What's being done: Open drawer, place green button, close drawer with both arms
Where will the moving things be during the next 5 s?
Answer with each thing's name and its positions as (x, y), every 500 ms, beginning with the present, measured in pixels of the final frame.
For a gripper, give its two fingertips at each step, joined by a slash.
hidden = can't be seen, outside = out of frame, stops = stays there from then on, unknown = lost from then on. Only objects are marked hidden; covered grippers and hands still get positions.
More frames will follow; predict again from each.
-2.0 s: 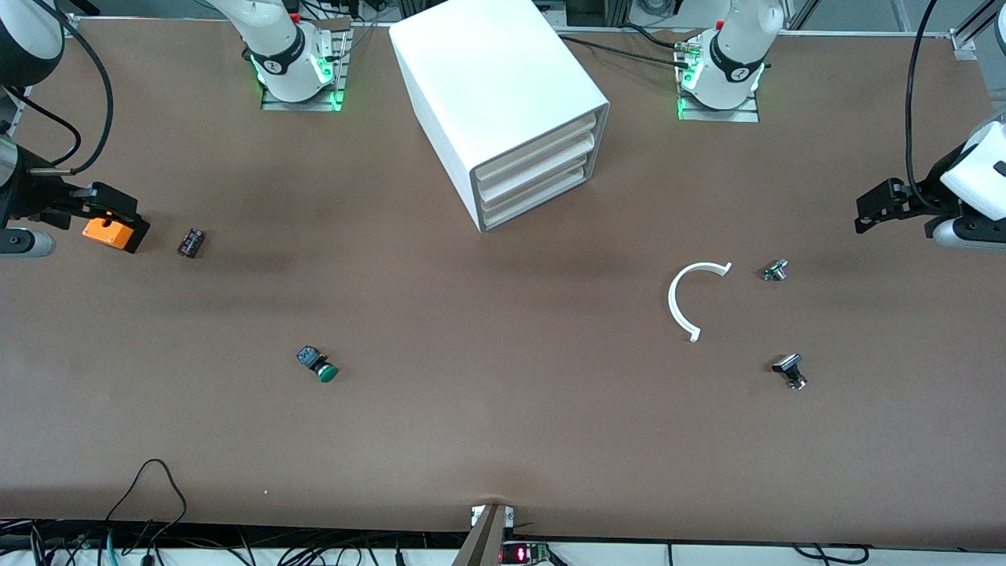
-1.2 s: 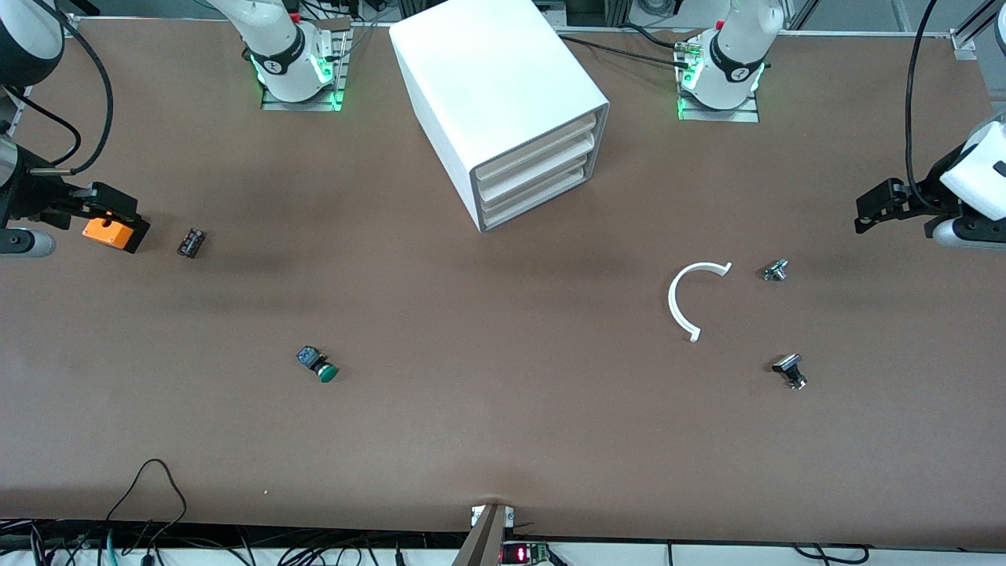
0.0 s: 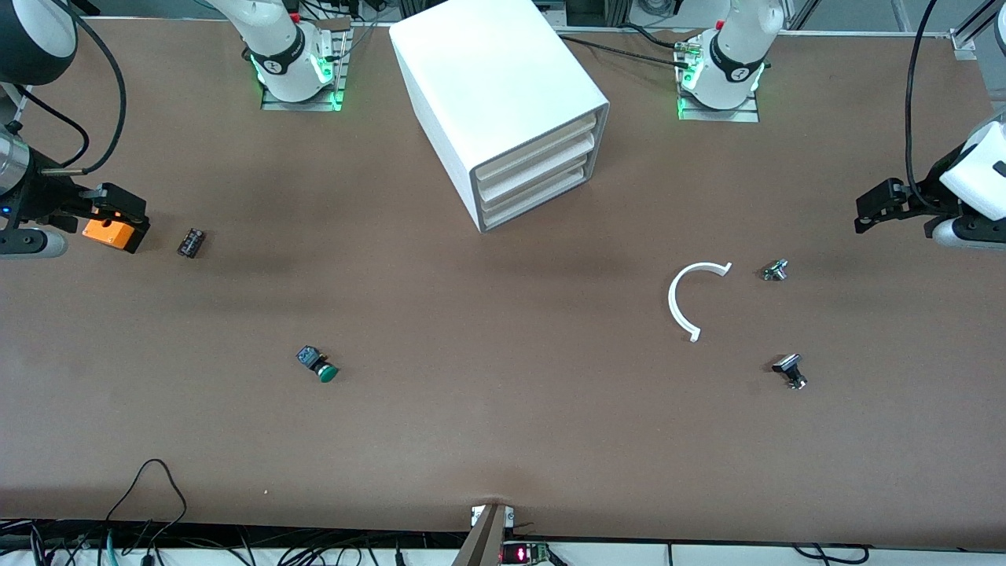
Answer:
robot's left gripper: (859, 228)/(924, 232) (859, 228)/(924, 232) (859, 228)/(924, 232) (847, 230)/(911, 236) (801, 231)/(857, 239) (727, 224)/(770, 232) (665, 206)/(697, 214) (618, 197)/(637, 209) (570, 180)/(584, 192) (542, 173)/(556, 184) (532, 171)/(541, 178)
robot's right gripper: (78, 227)/(143, 226) (97, 234)/(160, 232) (140, 247)/(200, 240) (136, 248)/(196, 240) (141, 251)/(198, 243) (140, 270)/(196, 260) (196, 307)/(246, 297) (245, 336)/(288, 315) (264, 353)/(298, 324) (288, 360)/(319, 329) (296, 366)/(325, 334)

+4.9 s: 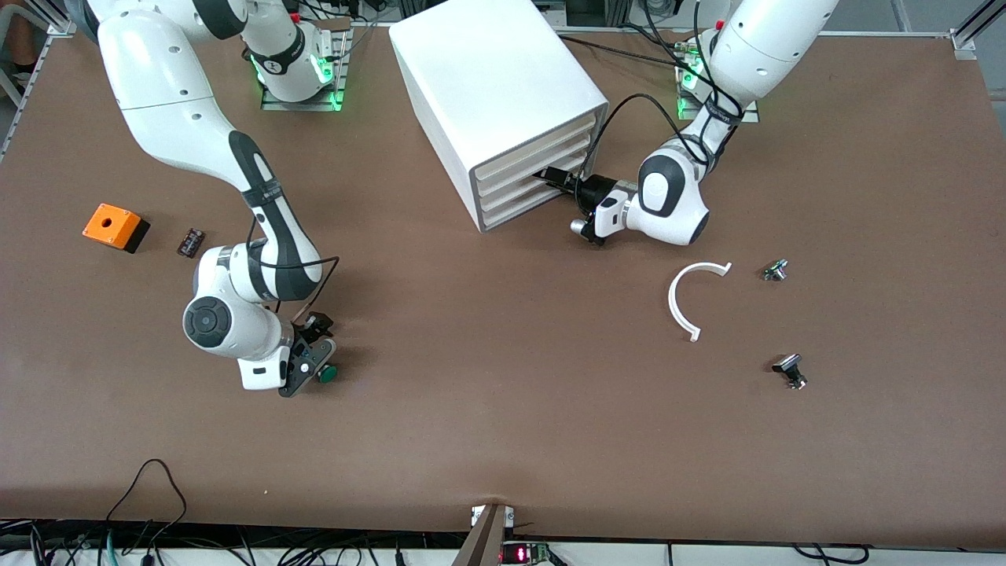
green push button: (317, 365) (318, 366) (319, 369) (329, 374) (362, 368) (398, 358) (463, 313) (515, 274) (543, 247) (566, 227) (565, 236)
white drawer: (511, 157) (515, 162) (529, 178) (558, 217) stops
robot's left gripper: (533, 172)/(546, 181) (533, 172)/(536, 174) (553, 206)/(556, 209) (584, 255)/(588, 258) (587, 269)/(606, 280) (655, 307)/(678, 320) (769, 290)/(806, 320) (852, 243)/(903, 281) (877, 225)/(940, 251) (852, 230)/(921, 246) (862, 231)/(931, 245)
robot's right gripper: (297, 365)/(326, 334) (306, 361)/(319, 346) (307, 363)/(319, 348) (308, 372)/(323, 356) (337, 376)/(351, 356) (378, 363)/(389, 342) (434, 332)/(441, 311) (505, 274)/(506, 254) (536, 249)/(533, 230) (549, 241)/(545, 224) (551, 254)/(546, 234)

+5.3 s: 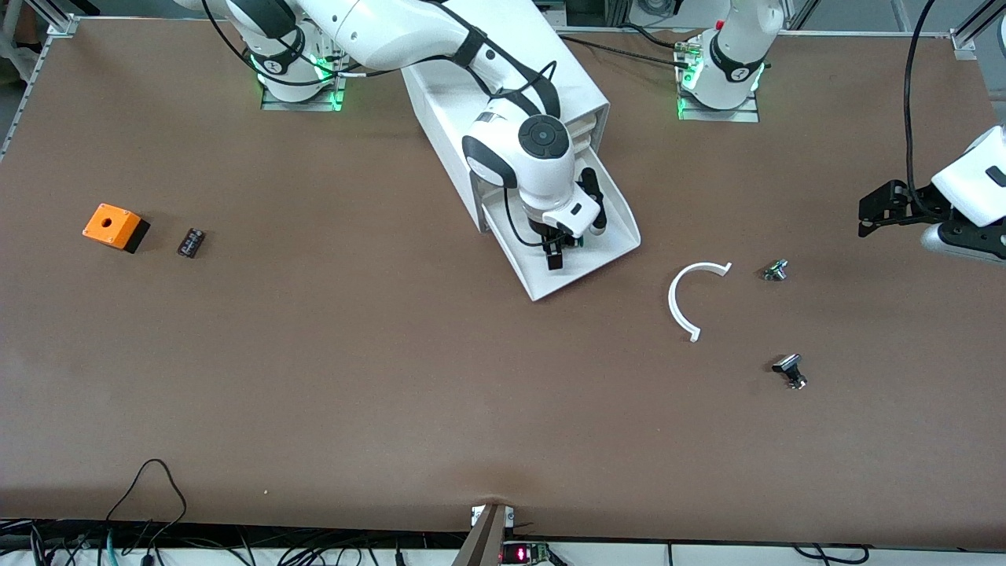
white drawer: (560, 222) (560, 222) (560, 222) (560, 222) (560, 222) (560, 222) (560, 222) (560, 222) (560, 222) (557, 218) (541, 197)
robot's left gripper: (863, 232)/(932, 245) (864, 233)/(933, 246) (863, 236)/(930, 249) (829, 256)/(891, 271) (762, 287)/(817, 296) (701, 303)/(751, 310) (654, 297)/(699, 306) (638, 297)/(681, 299) (598, 307)/(636, 292) (582, 302)/(617, 284) (568, 271)/(604, 255)
robot's right gripper: (553, 263)/(547, 229) (530, 285)/(533, 243) (459, 300)/(483, 256) (371, 299)/(417, 267) (262, 282)/(326, 273) (155, 302)/(220, 305) (157, 303)/(221, 305) (143, 309)/(201, 306) (106, 279)/(165, 274) (97, 244)/(156, 244) (91, 225)/(150, 226)

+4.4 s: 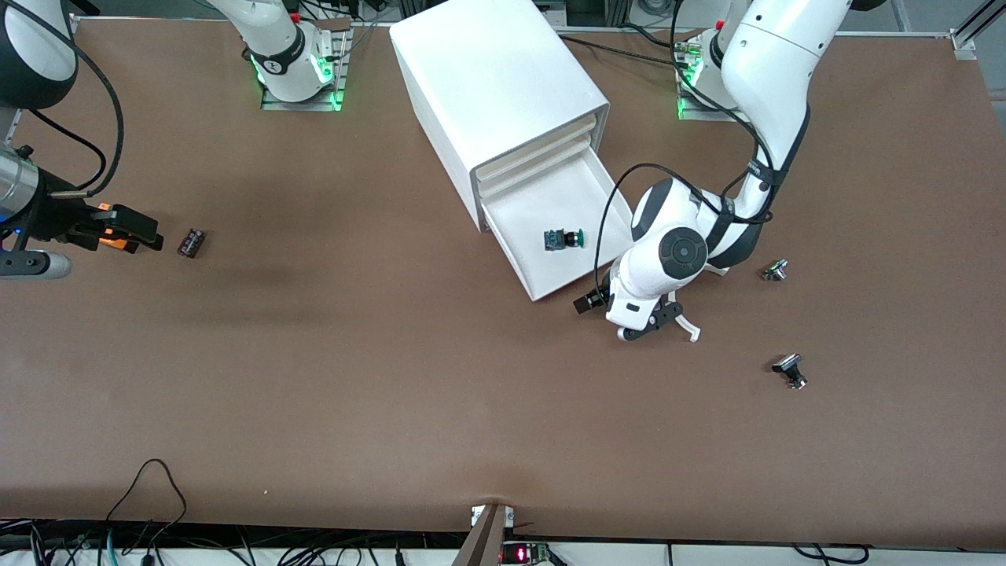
white drawer: (560, 222) (544, 200) (528, 179) (511, 158) stops
robot's left gripper: (582, 304)/(617, 286) (571, 277)/(607, 261) (545, 232)/(582, 219) (533, 196)/(570, 186) (534, 205)/(572, 195) (600, 275)/(638, 259) (697, 266)/(738, 251) (823, 227)/(879, 229) (855, 220)/(919, 230) stops
robot's right gripper: (99, 245)/(157, 245) (95, 226)/(154, 227) (86, 229)/(145, 230) (91, 235)/(150, 236) stops

